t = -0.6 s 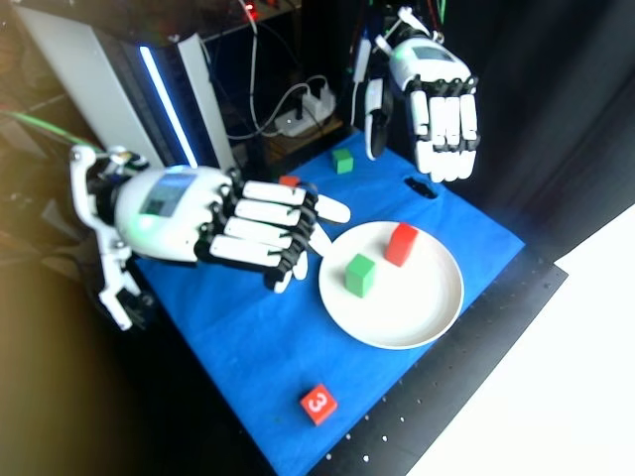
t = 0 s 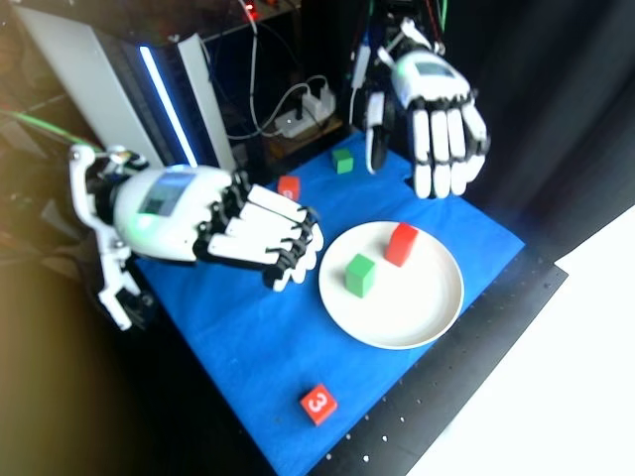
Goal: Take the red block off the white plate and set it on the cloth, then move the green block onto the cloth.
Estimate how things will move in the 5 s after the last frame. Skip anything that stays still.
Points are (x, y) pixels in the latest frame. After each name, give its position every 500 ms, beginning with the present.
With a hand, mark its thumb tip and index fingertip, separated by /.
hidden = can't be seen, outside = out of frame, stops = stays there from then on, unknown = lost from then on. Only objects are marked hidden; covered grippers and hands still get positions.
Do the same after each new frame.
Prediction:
red rectangular block: (401, 244) (400, 244) (400, 244) (398, 238) (391, 206) (383, 174) (367, 188) (351, 202) (347, 206) stops
left hand: (297, 223)/(319, 245) (296, 225)/(318, 248) (295, 227)/(317, 251) (295, 228)/(316, 253) (294, 230)/(315, 255) (293, 231)/(314, 257) (293, 231)/(314, 257) (293, 231)/(314, 257) (312, 235)/(336, 257) (336, 240)/(362, 256) (357, 247)/(385, 259)
right hand: (373, 171)/(423, 195) (379, 193)/(421, 216) (385, 214)/(419, 236) (389, 225)/(415, 246) (381, 192)/(399, 214) (374, 159)/(384, 182) (352, 158)/(377, 188) (330, 158)/(370, 193) (339, 155)/(386, 189) (356, 151)/(409, 182) (370, 147)/(426, 177)

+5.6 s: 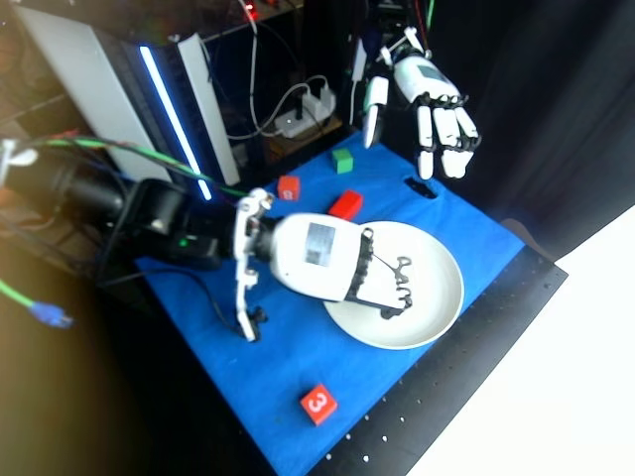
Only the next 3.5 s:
green block: hidden hidden hidden hidden (285, 231) (272, 235) hidden (280, 250)
left hand: (370, 262)/(395, 277) (362, 256)/(384, 272) (356, 246)/(382, 259) (320, 211)/(348, 222) (277, 213)/(302, 226) (263, 220)/(287, 233) (265, 222)/(293, 233) (269, 220)/(306, 232)
right hand: (368, 146)/(425, 178) (370, 145)/(426, 176) (372, 144)/(427, 175) (373, 141)/(428, 170) (374, 140)/(428, 167) (372, 136)/(429, 165) stops

